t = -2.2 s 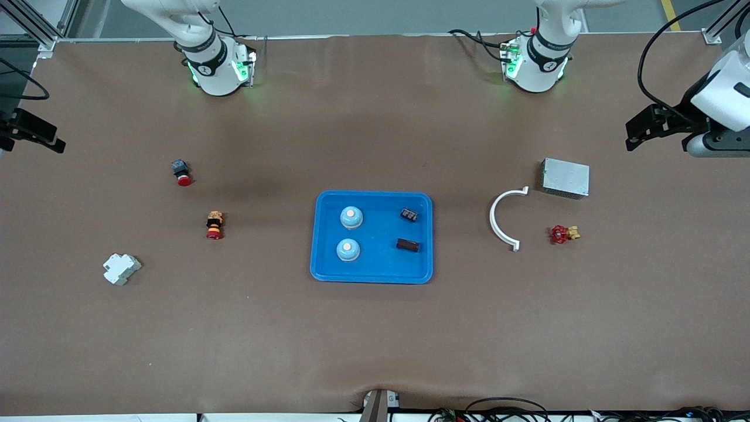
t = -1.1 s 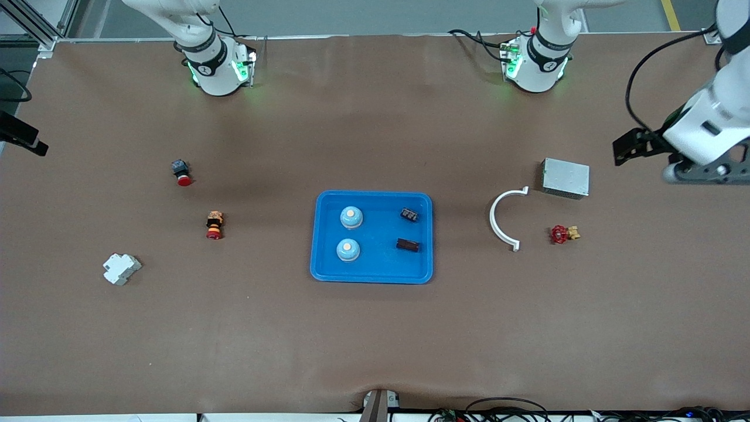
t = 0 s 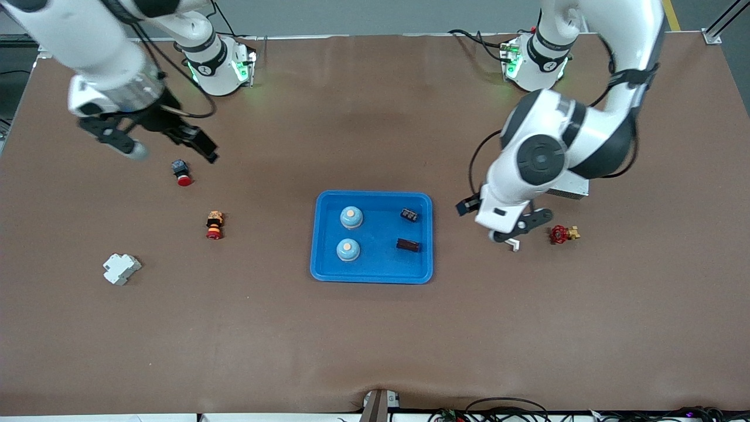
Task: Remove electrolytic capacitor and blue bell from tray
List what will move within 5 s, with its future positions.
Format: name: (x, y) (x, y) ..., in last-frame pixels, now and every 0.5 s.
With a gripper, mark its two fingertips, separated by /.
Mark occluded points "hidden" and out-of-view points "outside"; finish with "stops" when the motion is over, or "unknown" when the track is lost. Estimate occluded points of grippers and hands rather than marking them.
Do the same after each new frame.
light blue bell: (352, 217) (352, 217) (352, 217) (352, 217) (352, 217) (352, 217) (352, 217) (343, 221) (331, 228) (240, 243) (184, 240)
robot's left gripper: (467, 209)/(500, 194) (421, 223)/(444, 201) (406, 232)/(420, 213) (401, 229)/(413, 211) (405, 224)/(414, 210) (411, 228)/(417, 220) (461, 237)/(468, 229) (514, 238)/(523, 229) (545, 232)/(554, 224) (550, 236)/(559, 229) (525, 234)/(532, 225)
robot's right gripper: (182, 143)/(214, 160) (261, 172)/(287, 192) (316, 185)/(340, 204) (328, 193)/(351, 212) (337, 201)/(359, 220) (338, 206)/(360, 225) (344, 212)/(357, 223) (347, 213)/(361, 225) (322, 220)/(338, 231) (224, 241)/(245, 247) (161, 240)/(182, 241)

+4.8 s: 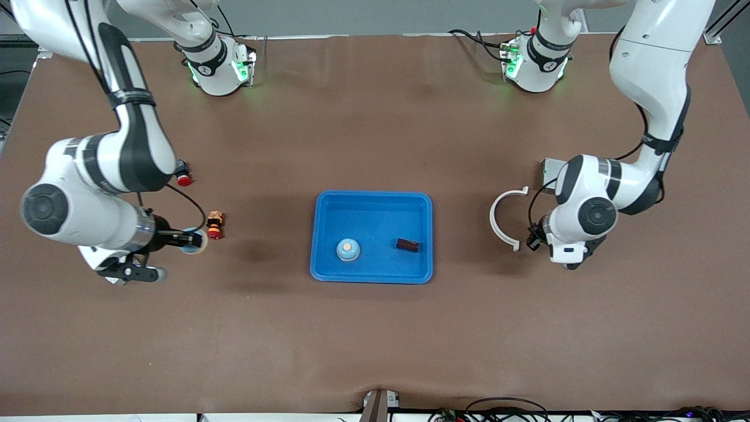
light blue bell: (195, 240) (165, 241) (154, 244) (160, 243) (166, 244) stops
dark brown electrolytic capacitor: (408, 245) (408, 245) (408, 245) (408, 245) (408, 245) (408, 245) (408, 245) (408, 245) (408, 245) (431, 246) (457, 247)
robot's left gripper: (534, 237)/(541, 229) (523, 229)/(530, 221) (533, 233)/(550, 215) (538, 243)/(560, 216) (488, 243)/(509, 215) (445, 246)/(462, 217) (420, 254)/(433, 224) (407, 259)/(415, 231) (409, 254)/(414, 239) (412, 256)/(416, 247) (461, 253)/(466, 243)
robot's right gripper: (178, 241)/(200, 243) (149, 242)/(170, 241) (138, 246)/(158, 244) (144, 244)/(163, 242) (151, 246)/(170, 244) (155, 249)/(173, 248) (156, 250)/(174, 248) (150, 250)/(178, 248) (141, 250)/(172, 247) (188, 240)/(220, 247) (263, 222)/(292, 238)

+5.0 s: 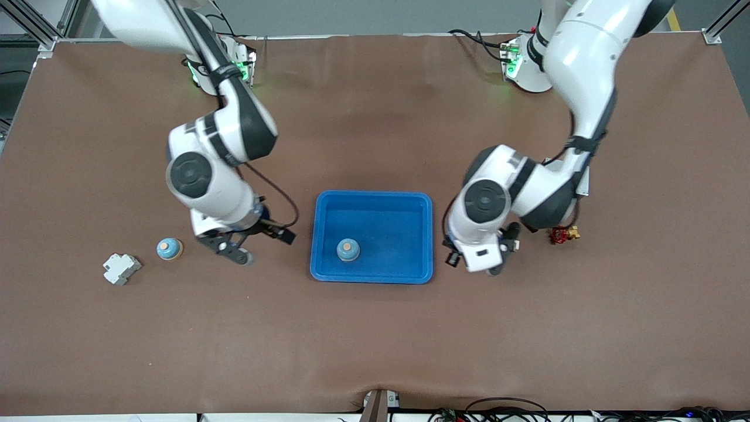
light blue bell: (348, 250) (348, 250) (348, 250) (348, 250) (348, 250) (348, 250) (347, 249) (314, 255) (238, 271) (182, 284) (163, 287)
dark brown electrolytic capacitor: (454, 247) (522, 246) (526, 245) (558, 239) (580, 234) (586, 232) (585, 233) (582, 232) (585, 232) (599, 243) (600, 251)
robot's left gripper: (458, 253)/(462, 243) (522, 252)/(528, 243) (528, 251)/(534, 242) (557, 243)/(564, 234) (589, 238)/(597, 231) (585, 238)/(593, 231) (583, 239)/(591, 232) (581, 240)/(589, 234) (581, 236)/(589, 230) (606, 254)/(614, 248) (598, 259)/(607, 254)
robot's right gripper: (259, 224)/(288, 239) (319, 221)/(345, 239) (331, 228)/(356, 245) (329, 236)/(354, 253) (329, 241)/(353, 258) (335, 244)/(351, 255) (336, 243)/(352, 255) (313, 248)/(331, 260) (220, 271)/(242, 278) (163, 287)/(185, 290) (146, 291)/(166, 292)

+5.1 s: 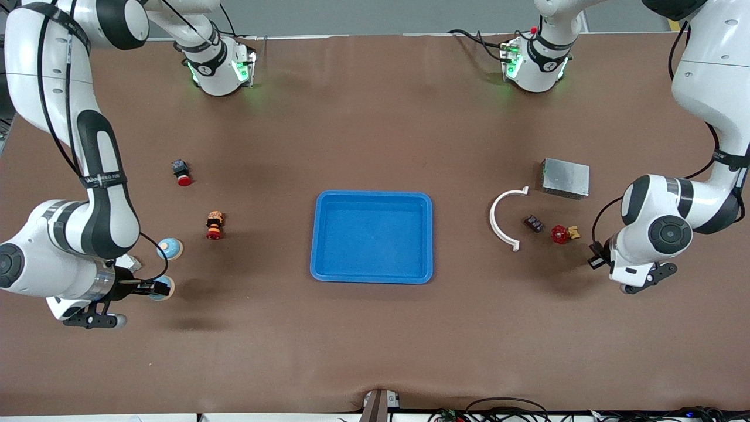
robot's left gripper: (598, 259)/(607, 254) (600, 272)/(628, 257) (609, 278)/(643, 262) (623, 253)/(664, 241) (657, 228)/(706, 218) (651, 198)/(703, 192) (626, 147)/(676, 143) (620, 125)/(669, 122) (625, 113)/(676, 110) stops
robot's right gripper: (146, 291)/(166, 292) (142, 292)/(162, 293) (136, 291)/(155, 292) (139, 292)/(157, 293) (140, 292)/(159, 294) (140, 293)/(159, 294) (134, 293)/(162, 295) (131, 291)/(159, 293) (107, 275)/(140, 274) (76, 236)/(115, 233) (49, 196)/(92, 194)

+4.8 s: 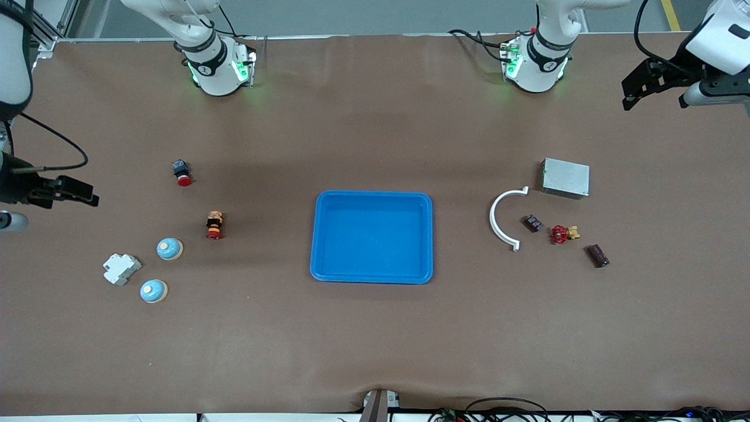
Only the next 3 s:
robot's left gripper: (625, 108)/(676, 106) (623, 107)/(674, 105) (625, 108)/(676, 105) (632, 108)/(685, 105) (635, 111)/(687, 108) (641, 111)/(692, 106) (644, 111)/(695, 106)
robot's right gripper: (54, 205)/(96, 202) (43, 185)/(87, 183) (25, 179)/(72, 178) (15, 180)/(64, 180) stops

